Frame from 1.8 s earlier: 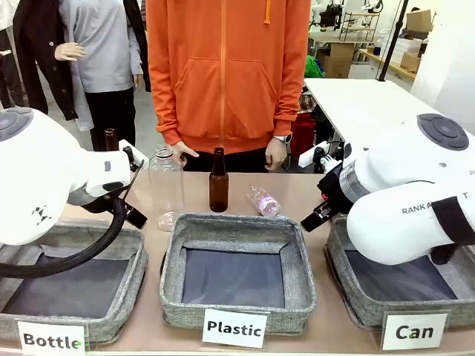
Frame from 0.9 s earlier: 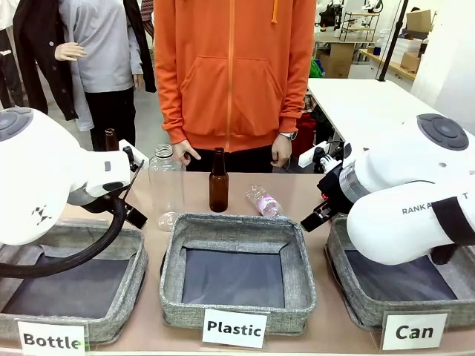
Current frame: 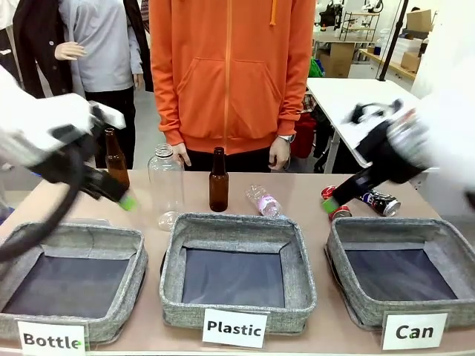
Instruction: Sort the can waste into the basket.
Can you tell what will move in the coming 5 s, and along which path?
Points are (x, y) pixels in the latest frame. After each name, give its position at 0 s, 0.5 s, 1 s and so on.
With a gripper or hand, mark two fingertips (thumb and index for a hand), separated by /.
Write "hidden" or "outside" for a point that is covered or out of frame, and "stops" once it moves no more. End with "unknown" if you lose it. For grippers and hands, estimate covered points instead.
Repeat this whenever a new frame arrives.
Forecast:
brown glass bottle: (218, 182) (218, 182) (218, 182) (218, 182) (217, 153) (204, 64) (126, 49) (93, 193) (96, 276) stops
hand on the left: (190, 165)/(182, 167) (185, 164)/(178, 167) (180, 163)/(174, 166) (215, 172)/(192, 184) (231, 150)/(211, 170) (206, 68)/(217, 83) (133, 49)/(127, 60) (110, 186)/(76, 202) (118, 268)/(76, 281) (126, 153)/(100, 165) (145, 115)/(135, 124)
hand on the right: (271, 163)/(268, 168) (265, 159)/(266, 164) (259, 155)/(263, 159) (272, 155)/(275, 160) (281, 158)/(283, 163) (283, 165)/(287, 170) (276, 164)/(279, 169) (266, 156)/(268, 161) (263, 152)/(265, 156) (260, 159)/(263, 163) (262, 167)/(265, 170)
robot's left gripper: (133, 211)/(105, 201) outside outside outside outside outside outside outside outside outside outside
robot's right gripper: (353, 194)/(328, 206) outside outside outside outside (453, 163)/(420, 144) (398, 177)/(363, 174) (398, 176)/(363, 172) (367, 178)/(337, 176) (355, 185)/(326, 184) (352, 197)/(323, 196)

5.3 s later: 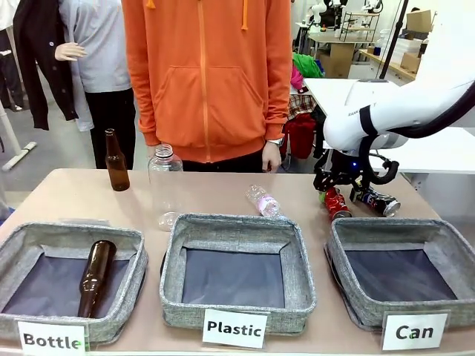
large clear plastic bottle: (167, 188) (167, 188) (168, 185) (177, 131) (186, 29) (194, 69) (207, 161) (219, 254) (226, 273) (232, 274) (232, 274)
crushed red can: (336, 205) (338, 205) (340, 204) (341, 198) (366, 170) (396, 171) (420, 198) (443, 224) (442, 257) (436, 291) (432, 291)
hand on the left: (160, 158)/(155, 163) (180, 155)/(162, 164) (190, 177)/(151, 196) (186, 130)/(178, 143) (171, 41)/(204, 47) (184, 79)/(205, 81) (207, 160)/(203, 172) (230, 240)/(202, 264) (210, 212)/(188, 227) (179, 158)/(171, 159) (162, 169)/(156, 170)
hand on the right: (264, 169)/(269, 172) (262, 167)/(266, 170) (271, 163)/(273, 167) (270, 165)/(273, 170) (269, 168)/(273, 172) (268, 166)/(273, 170) (269, 161)/(272, 165) (270, 157)/(272, 160) (266, 161)/(269, 164) (261, 167)/(265, 170) (268, 164)/(272, 168)
robot's right gripper: (351, 202)/(322, 201) (345, 201)/(328, 201) (344, 205)/(328, 206) (343, 202)/(329, 202) (353, 165)/(345, 165) (398, 184)/(397, 188) (438, 236)/(452, 246) (434, 226)/(460, 245) (431, 221)/(458, 243) (423, 215)/(444, 232) (452, 189)/(474, 169)

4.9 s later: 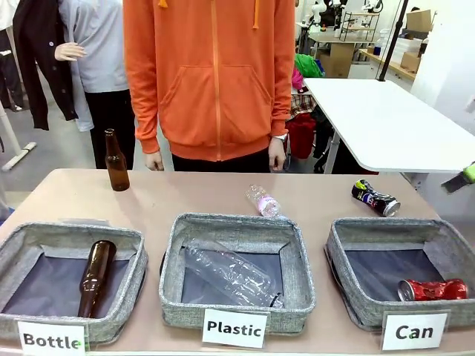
small plastic bottle with pink label: (266, 203) (266, 203) (266, 203) (253, 165) (250, 13) (247, 19) (263, 159) (270, 233) (270, 262) stops
hand on the left: (162, 170)/(156, 171) (165, 167)/(158, 169) (170, 164)/(165, 167) (175, 165)/(170, 168) (177, 170)/(171, 171) (176, 170)/(169, 171) (173, 170)/(166, 171) (169, 160)/(164, 162) (166, 164)/(161, 166) (165, 169)/(159, 171) (165, 168)/(159, 171)
hand on the right: (271, 165)/(274, 170) (257, 156)/(263, 160) (257, 190)/(283, 203) (246, 152)/(269, 172) (269, 12)/(236, 19) (267, 22)/(230, 24) (249, 146)/(284, 163) (252, 228)/(293, 238) (247, 181)/(268, 188) (254, 144)/(260, 149) (273, 171)/(279, 174)
robot's right gripper: (445, 192)/(466, 179) (453, 178)/(472, 146) (453, 183)/(473, 153) (453, 183)/(473, 154) (452, 184)/(469, 155) (415, 171)/(390, 152) (429, 183)/(393, 169) (425, 185)/(388, 177) (400, 183)/(369, 180) (381, 194)/(354, 191) (377, 198)/(355, 196)

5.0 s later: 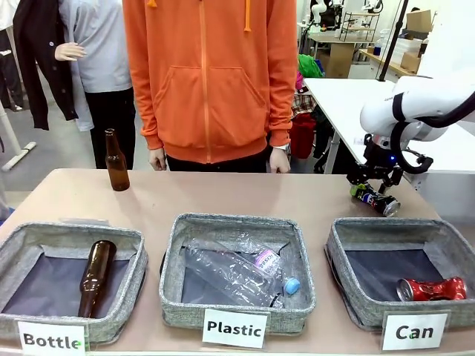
brown glass bottle: (117, 162) (117, 162) (116, 162) (145, 47) (121, 45) (52, 208) (50, 268) (55, 274) (59, 277) stops
crushed black can: (376, 199) (374, 200) (372, 199) (394, 180) (420, 199) (433, 217) (434, 217) (406, 253) (384, 263) stops
hand on the left: (165, 168)/(159, 171) (137, 147)/(127, 147) (126, 174)/(106, 178) (145, 61)/(156, 54) (128, 51)/(124, 57) (61, 208)/(28, 204) (61, 274)/(33, 263) (64, 209)/(38, 209) (156, 164)/(150, 164) (156, 169)/(149, 170) (161, 167)/(154, 169)
hand on the right: (273, 171)/(279, 174) (263, 171)/(269, 174) (268, 171)/(274, 174) (265, 171)/(271, 174) (265, 171)/(271, 174) (265, 170)/(269, 173) (267, 158)/(270, 162) (265, 162)/(268, 167) (256, 170)/(261, 173) (264, 172)/(270, 174) (268, 170)/(274, 173)
robot's right gripper: (377, 198)/(355, 196) (369, 200)/(363, 200) (372, 201)/(360, 200) (384, 177)/(373, 178) (412, 202)/(410, 206) (424, 219)/(425, 226) (425, 220)/(426, 227) (424, 210)/(428, 227) (426, 209)/(430, 225) (426, 189)/(426, 176) (429, 154)/(439, 116)

